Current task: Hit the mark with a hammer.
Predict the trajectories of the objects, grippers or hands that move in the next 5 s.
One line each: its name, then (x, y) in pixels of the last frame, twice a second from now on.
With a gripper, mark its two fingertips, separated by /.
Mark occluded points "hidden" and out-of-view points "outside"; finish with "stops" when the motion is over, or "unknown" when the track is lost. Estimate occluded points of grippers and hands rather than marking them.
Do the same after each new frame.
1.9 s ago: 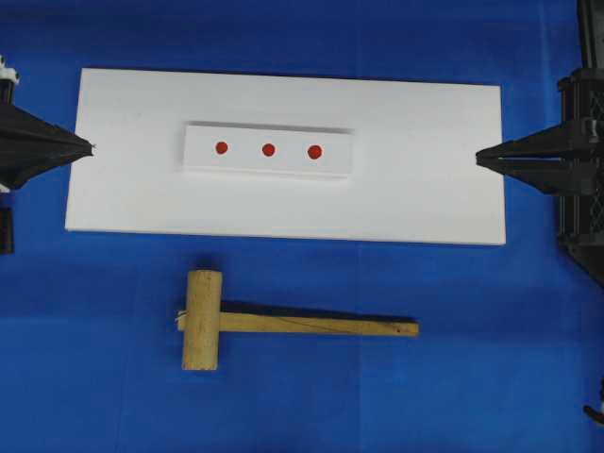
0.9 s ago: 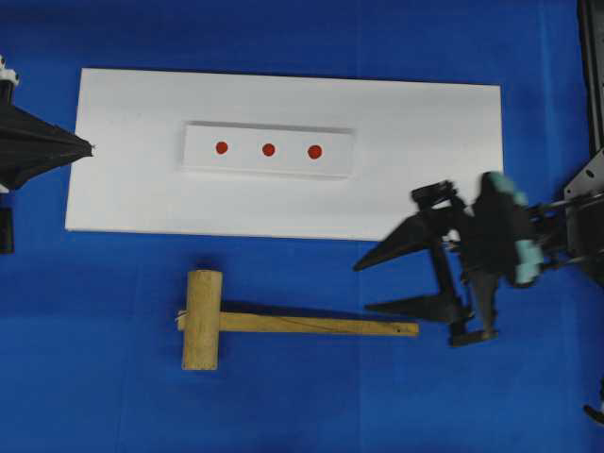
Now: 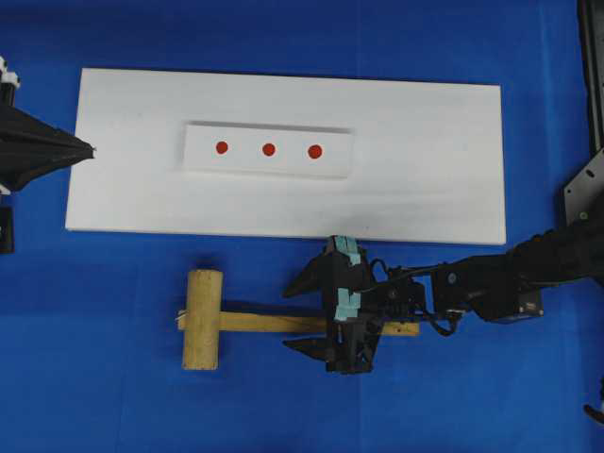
wooden mallet: (297, 322) (297, 318) (304, 322) (304, 292) (305, 238) (299, 176) (292, 152) stops
left gripper: (94, 148)/(94, 157) (94, 148)/(94, 157) (92, 148)/(92, 157) (90, 148)/(90, 157) (89, 148)/(89, 157) (89, 148)/(89, 158) (89, 148)/(89, 158) (96, 134)/(89, 171) (118, 111)/(113, 161) (157, 106)/(161, 163) (184, 120)/(184, 160)
right gripper: (282, 294)/(283, 344) (277, 302)/(277, 327) (278, 310)/(279, 331) (281, 280)/(282, 302) (281, 226)/(281, 249) (272, 163)/(273, 188) (265, 138)/(270, 164) (264, 132)/(270, 159) stops

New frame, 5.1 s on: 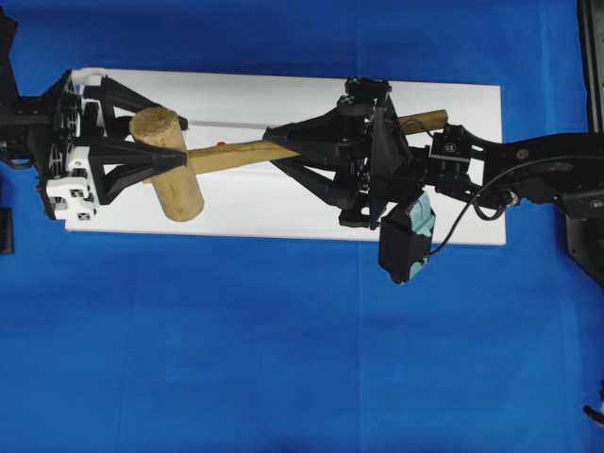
wooden mallet: (292, 149) (294, 149) (296, 154) (297, 156) (297, 160) (297, 161) (297, 160) (298, 158) (345, 156) (350, 156) (324, 134)
left gripper: (188, 124)/(187, 159) (191, 127)/(191, 161) (191, 128)/(192, 163) (190, 135)/(189, 176) (190, 139)/(188, 184) (190, 140)/(188, 185) (189, 140)/(187, 185) (187, 137)/(185, 193) (143, 127)/(141, 188) (98, 127)/(94, 188) (87, 131)/(84, 191)
right gripper: (264, 134)/(270, 160) (266, 136)/(273, 162) (268, 115)/(278, 167) (273, 135)/(281, 190) (274, 135)/(278, 191) (274, 146)/(275, 176) (274, 152)/(275, 169) (276, 150)/(277, 166) (330, 148)/(327, 163) (340, 148)/(335, 164) (320, 126)/(314, 143)

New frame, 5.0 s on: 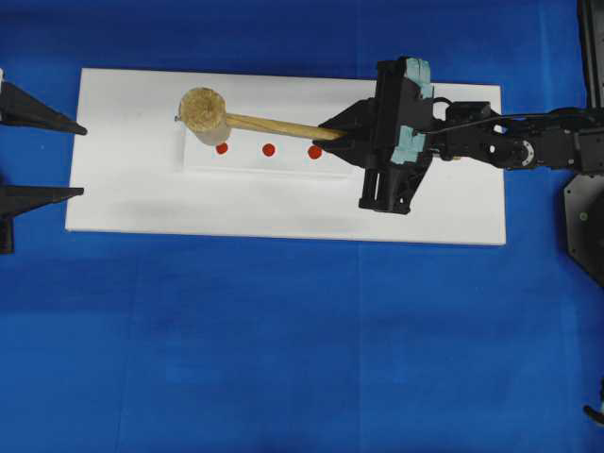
wooden mallet: (323, 133) (318, 155) (318, 150) (353, 128) (367, 136) (379, 149) (422, 137) (423, 160) (421, 153) (399, 143) (331, 154)
right gripper: (319, 126)/(313, 143) (320, 148)/(313, 165) (318, 143)/(312, 159) (350, 121)/(343, 138) (365, 129)/(357, 146) (377, 141)/(369, 158) (421, 130)/(410, 147) (422, 153)/(413, 170) (419, 145)/(409, 163) (397, 135)/(386, 154) (329, 147)/(322, 165)

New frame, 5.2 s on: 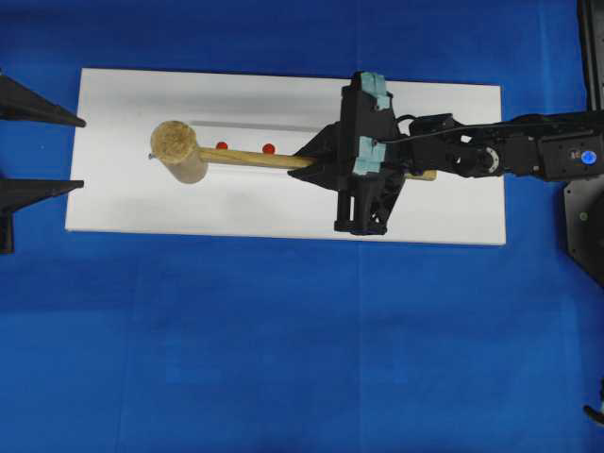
wooden mallet: (294, 162) (294, 162) (294, 162) (294, 163) (294, 164) (294, 169) (296, 173) (297, 174) (298, 175) (300, 177) (305, 177)
left gripper: (86, 124)/(84, 184) (116, 117)/(118, 177) (180, 121)/(182, 179) (207, 129)/(209, 175) (209, 133)/(210, 172) (206, 136)/(209, 173) (202, 146)/(210, 173) (208, 158)/(213, 175) (214, 171)/(216, 177) stops
right gripper: (293, 155)/(288, 173) (292, 155)/(288, 174) (292, 155)/(287, 174) (292, 156)/(287, 175) (293, 157)/(287, 176) (294, 147)/(290, 184) (296, 143)/(293, 195) (289, 149)/(289, 189) (282, 154)/(286, 184) (281, 165)/(287, 187) (286, 165)/(290, 187)

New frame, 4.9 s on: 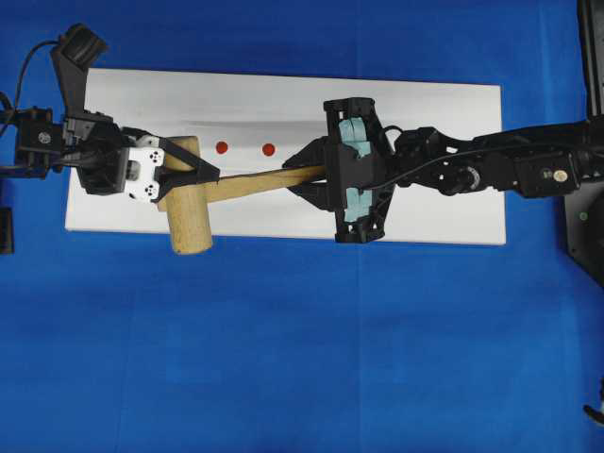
wooden mallet: (301, 177) (315, 176) (347, 178) (352, 200) (342, 255) (330, 313) (306, 316) (301, 320) stops
left gripper: (219, 171)/(219, 177) (206, 173)/(208, 180) (168, 172)/(168, 179) (150, 162)/(151, 182) (146, 141)/(147, 192) (147, 134)/(147, 189) stops
right gripper: (282, 165)/(287, 187) (296, 166)/(299, 186) (327, 169)/(329, 189) (337, 190)/(337, 210) (336, 243)/(333, 265) (319, 302)/(318, 324) (294, 306)/(294, 327) (295, 309)/(294, 329) (296, 311)/(295, 331) (297, 312)/(296, 332) (292, 300)/(293, 346)

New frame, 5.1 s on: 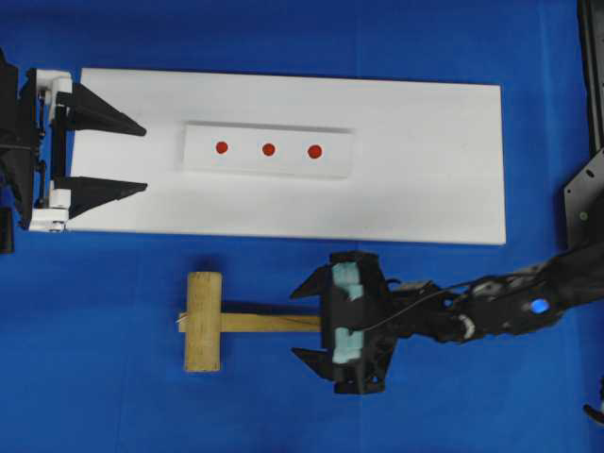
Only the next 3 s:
left gripper: (146, 131)/(147, 186) (146, 131)/(147, 186) (122, 132)/(122, 188) (99, 132)/(96, 190) (75, 132)/(71, 193) (71, 139)/(67, 198) (67, 146)/(63, 203)
right gripper: (291, 296)/(292, 350) (296, 245)/(295, 303) (353, 209)/(353, 267) (409, 172)/(410, 231) (466, 135)/(468, 196) (475, 140)/(476, 199) (484, 145)/(484, 202)

